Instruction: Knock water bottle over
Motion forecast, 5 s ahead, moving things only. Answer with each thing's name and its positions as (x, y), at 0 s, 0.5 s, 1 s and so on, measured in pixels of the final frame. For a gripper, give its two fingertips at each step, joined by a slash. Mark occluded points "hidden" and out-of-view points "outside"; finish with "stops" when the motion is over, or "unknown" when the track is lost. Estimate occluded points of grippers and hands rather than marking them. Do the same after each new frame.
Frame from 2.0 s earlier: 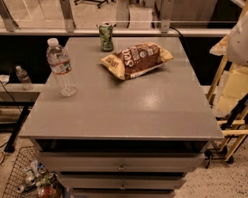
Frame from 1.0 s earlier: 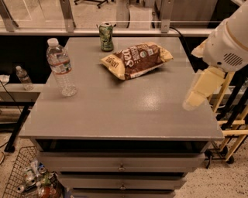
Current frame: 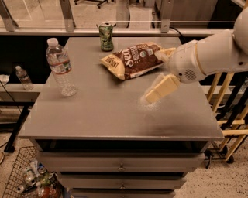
robot gripper with yellow fingers: (143, 102)/(156, 54) (131, 109)/(148, 64) (103, 108)/(128, 68) (96, 103)/(122, 62) (88, 98)/(115, 57) (77, 93)/(106, 52) (62, 89)/(92, 49) (54, 88)/(84, 51) (49, 84)/(76, 52) (47, 79)/(69, 54) (52, 73)/(65, 59)

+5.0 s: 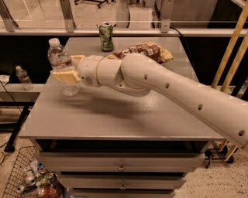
clear plastic water bottle: (63, 68) (64, 56) (66, 50) (69, 48) (72, 46) (69, 49) (62, 53) (69, 69) (78, 81) (80, 86) (81, 90)
robot gripper with yellow fingers: (52, 73)/(65, 59) (54, 62)/(66, 46) (58, 58)/(69, 41) (63, 57)/(71, 40) (69, 56)/(74, 39) (66, 59)/(71, 42) (61, 64)/(65, 47) (69, 79)/(71, 62) (79, 91)/(79, 73) (80, 97)/(80, 79) (81, 102)/(81, 84)

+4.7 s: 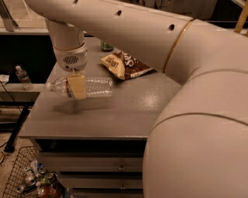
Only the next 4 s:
clear plastic water bottle: (81, 87) (82, 91) (82, 93) (81, 93) (83, 93) (86, 92) (86, 85) (86, 81) (86, 81)
robot gripper with yellow fingers: (81, 99)/(81, 81) (81, 103)/(81, 85) (81, 104)/(81, 87) (81, 104)/(81, 86) (80, 108)/(81, 83) (79, 112)/(82, 76) (85, 110)/(87, 69) (100, 107)/(102, 64) (127, 105)/(129, 63)

